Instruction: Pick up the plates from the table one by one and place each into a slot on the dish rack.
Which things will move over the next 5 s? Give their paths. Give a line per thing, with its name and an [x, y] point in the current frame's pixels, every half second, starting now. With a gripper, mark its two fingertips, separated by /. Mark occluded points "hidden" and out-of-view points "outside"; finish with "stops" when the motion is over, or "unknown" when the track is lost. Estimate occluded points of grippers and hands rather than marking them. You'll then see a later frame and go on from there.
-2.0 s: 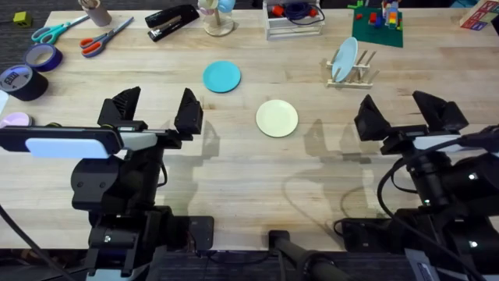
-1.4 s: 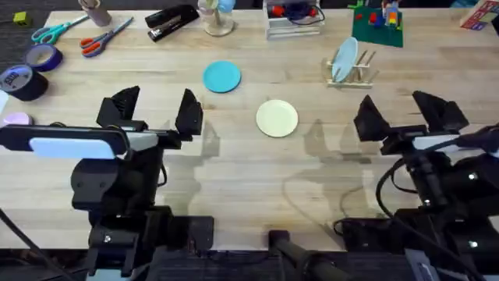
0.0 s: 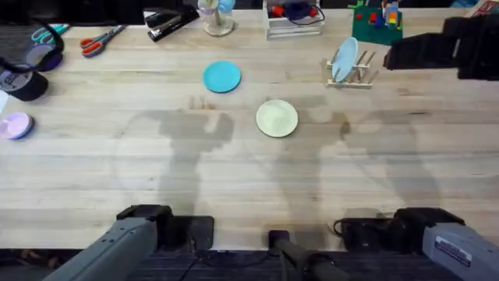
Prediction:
robot's left gripper: [109, 5]/[170, 1] [146, 17]/[146, 17] [180, 39]/[180, 39] [208, 42]/[209, 42] [227, 76]/[227, 76] [248, 83]/[248, 83] [249, 87]/[249, 87] [258, 102]/[258, 102] [260, 114]/[260, 114] stops

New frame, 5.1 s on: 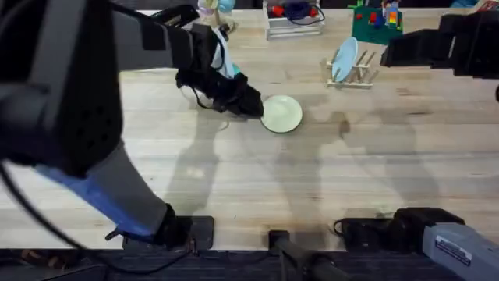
robot's left gripper: [261, 112]/[261, 112] [267, 96]/[267, 96] [271, 97]/[271, 97] [268, 106]/[268, 106] [273, 111]/[273, 111] stops
robot's right gripper: [387, 60]/[434, 64] [387, 60]/[434, 64] [387, 60]/[434, 64] [387, 60]/[434, 64] [387, 60]/[434, 64] [387, 60]/[434, 64] [387, 63]/[434, 67] [358, 68]/[393, 81] [329, 78]/[361, 90] [304, 85]/[334, 94] [293, 101]/[318, 110]

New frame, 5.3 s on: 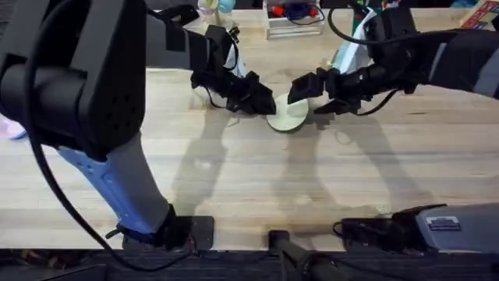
cream plate: [287, 112] [287, 112] [287, 112] [286, 111] [284, 113] [316, 96] [360, 72] [393, 60] [398, 52] [398, 40] [398, 34]
robot's left gripper: [273, 111]/[273, 111] [273, 111]/[273, 111] [273, 111]/[273, 111] [273, 110]/[273, 110] [264, 109]/[264, 109] [241, 94]/[241, 94] [216, 89]/[216, 89] [203, 85]/[203, 85] [193, 85]/[214, 85] [183, 85]/[224, 84] [183, 85]/[224, 84]
robot's right gripper: [291, 101]/[315, 110] [280, 100]/[303, 110] [282, 103]/[300, 112] [292, 107]/[294, 108] [290, 111]/[291, 111] [308, 106]/[309, 106] [368, 66]/[368, 66] [406, 53]/[406, 53] [409, 48]/[409, 48] [409, 35]/[409, 35] [409, 28]/[409, 28]

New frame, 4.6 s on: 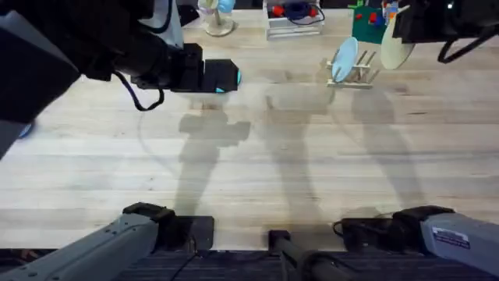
cream plate: [398, 37] [398, 34] [398, 34] [392, 36] [386, 38] [379, 41] [372, 45] [367, 50] [362, 53] stops
robot's right gripper: [409, 33]/[409, 33] [409, 28]/[409, 28] [409, 28]/[409, 28] [406, 29]/[406, 29] [395, 31]/[395, 31] [388, 34]/[388, 34] [381, 36]/[381, 36] [375, 40]/[375, 40] [369, 44]/[369, 44] stops

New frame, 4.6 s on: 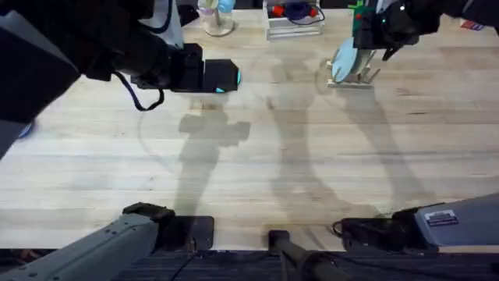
robot's left gripper: [183, 85]/[224, 84] [183, 85]/[224, 84] [183, 85]/[224, 84] [183, 85]/[224, 84] [183, 85]/[224, 84] [183, 85]/[224, 84] [183, 85]/[224, 84] [183, 85]/[224, 85] [199, 85]/[208, 85] [206, 61]/[206, 61] [195, 50]/[195, 50]
robot's right gripper: [367, 46]/[367, 46] [367, 46]/[367, 46] [366, 46]/[366, 46] [364, 45]/[367, 45] [363, 45]/[368, 45] [369, 43]/[374, 43] [402, 47]/[413, 46] [444, 42]/outside [476, 37]/outside stops

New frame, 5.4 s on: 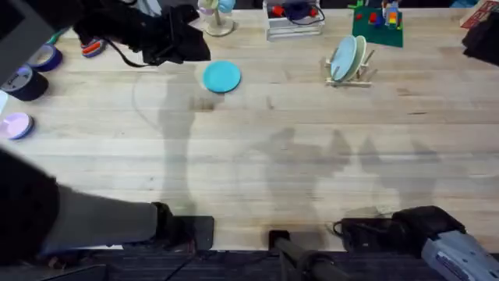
robot's left gripper: [206, 54]/[206, 54] [202, 41]/[202, 41] [198, 52]/[198, 52] [199, 56]/[199, 56] [203, 73]/[203, 73] stops
robot's right gripper: [477, 35]/outside [477, 35]/outside [477, 35]/outside [477, 35]/outside [477, 35]/outside [477, 34]/outside [440, 37]/outside [340, 34]/[379, 47] [265, 44]/[296, 57] [236, 61]/[262, 75] [221, 63]/[246, 77]

